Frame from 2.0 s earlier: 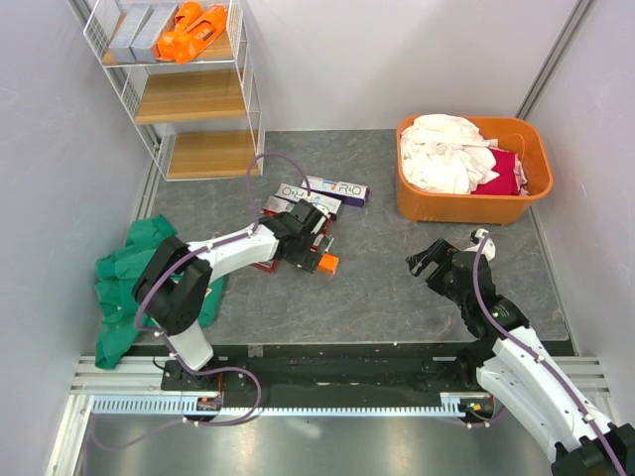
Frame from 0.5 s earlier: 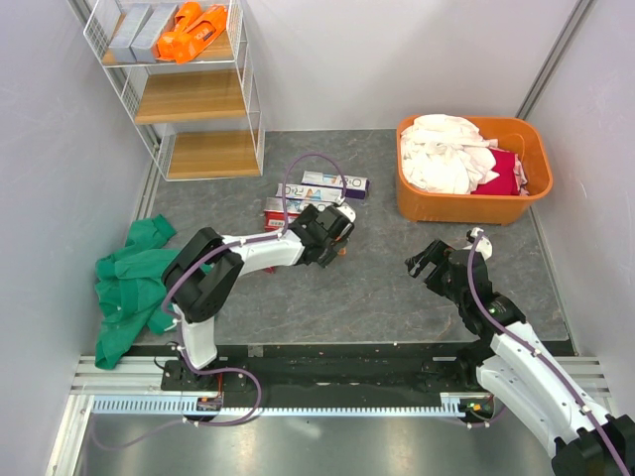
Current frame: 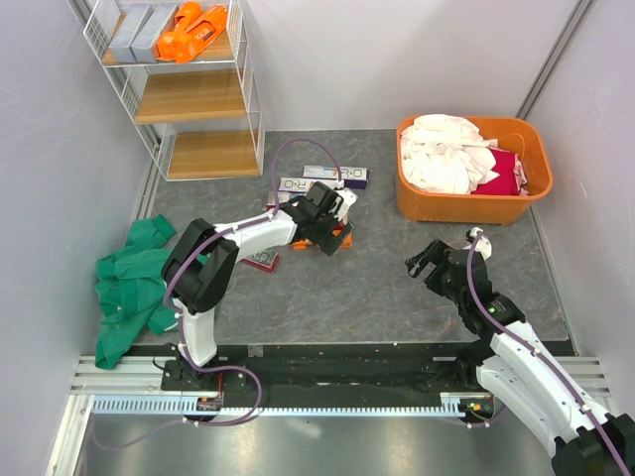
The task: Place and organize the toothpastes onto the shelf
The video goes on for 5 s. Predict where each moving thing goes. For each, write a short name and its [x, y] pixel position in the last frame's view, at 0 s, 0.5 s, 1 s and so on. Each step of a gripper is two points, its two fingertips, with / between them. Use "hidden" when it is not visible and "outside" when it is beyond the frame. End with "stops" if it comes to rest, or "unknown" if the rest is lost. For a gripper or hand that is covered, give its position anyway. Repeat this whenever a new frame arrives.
orange toothpaste box: [322, 240] [329, 254] [335, 269] [348, 276] [358, 276] [362, 277] [364, 270] [366, 263] [370, 254] [378, 240] [385, 233]
robot's left gripper: [312, 227]/[334, 247] [332, 250]/[341, 258] [339, 265]/[347, 271] [358, 274]/[366, 282] [361, 265]/[370, 274] [368, 266]/[378, 275] [358, 249]/[379, 267] [339, 224]/[369, 239] [308, 236]/[320, 226] [338, 247]/[337, 236] [366, 254]/[365, 245]
robot's right gripper: [408, 261]/[433, 276] [408, 261]/[433, 276] [403, 257]/[428, 271] [381, 246]/[398, 259] [375, 246]/[390, 259] [376, 251]/[381, 257] [376, 251]/[381, 256] [378, 249]/[382, 253] [389, 229]/[393, 232] [405, 214]/[408, 218] [408, 214]/[411, 218]

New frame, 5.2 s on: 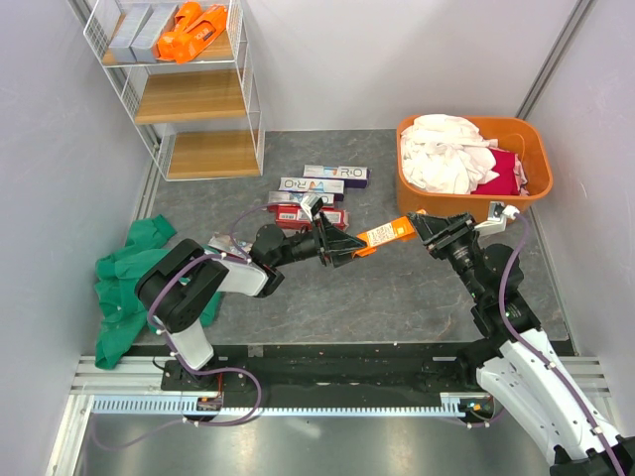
orange toothpaste box: [388, 233] [387, 232] [375, 224] [344, 196] [308, 140] [262, 70] [203, 30] [203, 32] [204, 33] [206, 35] [210, 33]
robot's left gripper: [368, 251]/[367, 244] [368, 250]/[367, 243] [352, 239]/[350, 233] [316, 218]/[313, 214] [281, 159]/[282, 159] [230, 92]/[234, 89] [173, 58]/[178, 50] [160, 46]/[166, 37] [178, 56]/[186, 48] [191, 64]/[199, 56] [200, 57]/[211, 51]
robot's right gripper: [409, 214]/[413, 218] [409, 213]/[413, 217] [404, 210]/[412, 221] [403, 209]/[412, 222] [401, 213]/[411, 226] [399, 216]/[409, 228] [397, 221]/[409, 234] [396, 227]/[408, 241] [396, 228]/[408, 242] [396, 232]/[408, 246] [396, 234]/[408, 248]

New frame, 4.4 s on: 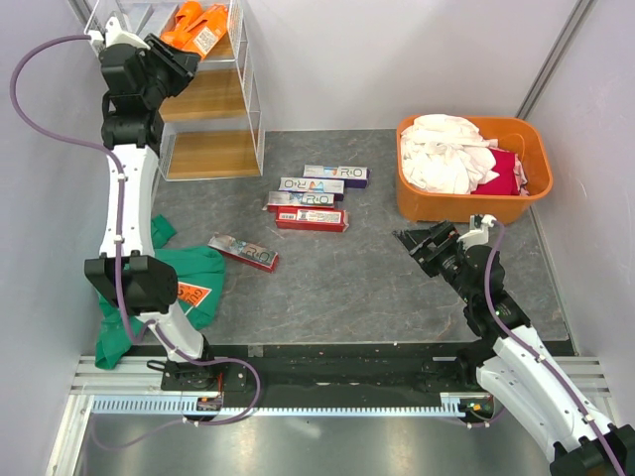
robot's left gripper: [190, 63]/[198, 56] [200, 56]/[211, 50] [196, 68]/[207, 63] [189, 73]/[200, 68] [197, 62]/[208, 57] [200, 61]/[212, 56] [210, 67]/[238, 56] [197, 70]/[229, 58] [193, 71]/[203, 67] [218, 67]/[220, 66] [208, 55]/[210, 54]
robot's right gripper: [396, 232]/[408, 246] [396, 234]/[408, 248] [396, 235]/[409, 249] [395, 237]/[408, 251] [395, 237]/[408, 252] [395, 238]/[408, 253] [394, 240]/[407, 255] [393, 244]/[407, 259] stops

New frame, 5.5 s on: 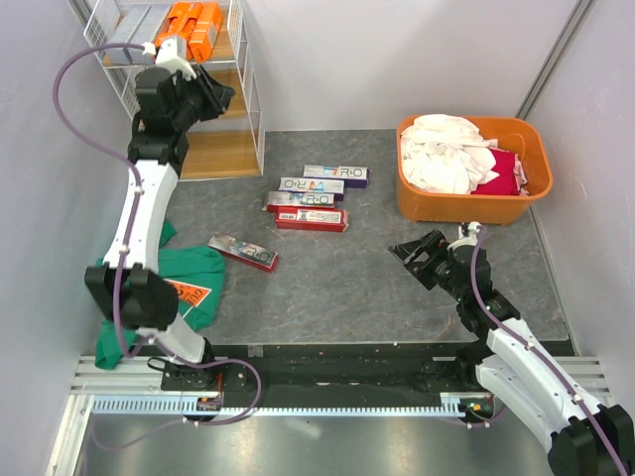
red toothpaste box: [311, 219] [311, 219] [311, 219] [311, 219] [311, 219] [320, 230] [329, 241] [334, 245] [336, 247] [345, 252] [376, 252]
robot's left gripper: [224, 91]/[232, 89] [217, 161]/[244, 155] [239, 220]/[263, 211] [264, 212]/[287, 204] [274, 210]/[297, 202] [287, 209]/[310, 204] [304, 252]/[326, 252] [315, 265]/[340, 269] [319, 263]/[337, 268] [325, 267]/[341, 273] [351, 272]/[367, 281]
robot's right gripper: [391, 248]/[405, 263] [390, 249]/[404, 264] [389, 250]/[404, 265] [389, 251]/[404, 266] [388, 253]/[404, 268] [387, 255]/[403, 271] [387, 257]/[403, 272] [386, 258]/[402, 273] [385, 259]/[402, 275] [384, 260]/[400, 275] [383, 253]/[398, 266]

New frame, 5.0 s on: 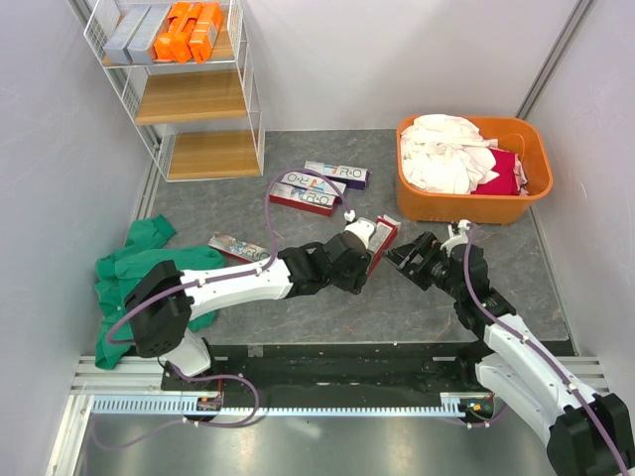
red toothpaste box: [374, 251] [390, 267] [387, 271] [387, 264] [392, 241] [400, 223] [401, 220] [402, 217] [389, 211] [351, 200] [293, 180]
robot's left gripper: [349, 271]/[365, 280] [364, 287]/[379, 298] [361, 284]/[384, 299] [337, 231]/[362, 231] [350, 246]/[354, 234] [362, 250]/[361, 233] [367, 245]/[365, 231] [381, 243]/[380, 238] [380, 240]/[379, 236] [340, 228]/[340, 223] [279, 209]/[280, 204]
robot's right gripper: [383, 253]/[398, 266] [383, 255]/[393, 264] [386, 253]/[390, 258] [386, 254]/[390, 258] [396, 214]/[400, 218] [407, 200]/[410, 205] [409, 198]/[412, 203] [409, 195]/[411, 200] [409, 192]/[412, 201] [403, 193]/[409, 210] [397, 208]/[406, 225]

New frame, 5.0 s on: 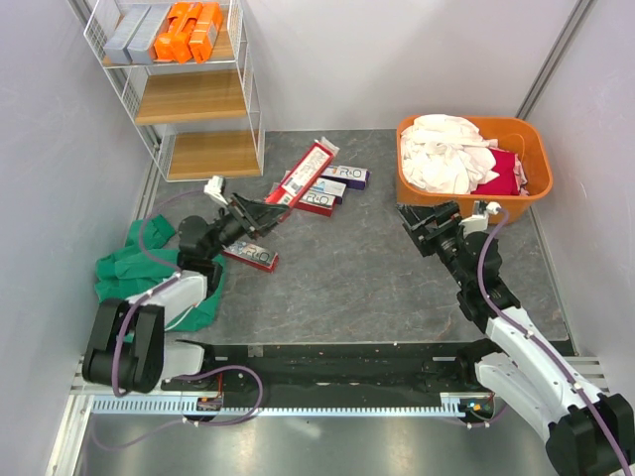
red toothpaste box: [300, 180] [231, 175] [205, 153] [183, 120] [169, 101] [177, 94] [180, 93] [178, 92] [174, 89] [171, 87] [169, 90]
robot's left gripper: [287, 211]/[288, 206] [228, 204]/[228, 197] [206, 187]/[206, 179] [188, 149]/[187, 139] [174, 124]/[172, 113] [183, 114]/[182, 102] [179, 116]/[182, 89] [188, 139]/[194, 113] [189, 139]/[194, 121] [188, 114]/[190, 106] [193, 136]/[198, 123]
robot's right gripper: [398, 205]/[406, 222] [397, 216]/[408, 232] [395, 221]/[406, 238] [395, 223]/[406, 240] [394, 224]/[406, 240] [395, 226]/[407, 242] [395, 233]/[407, 249] [394, 237]/[407, 253] [394, 239]/[407, 256] stops

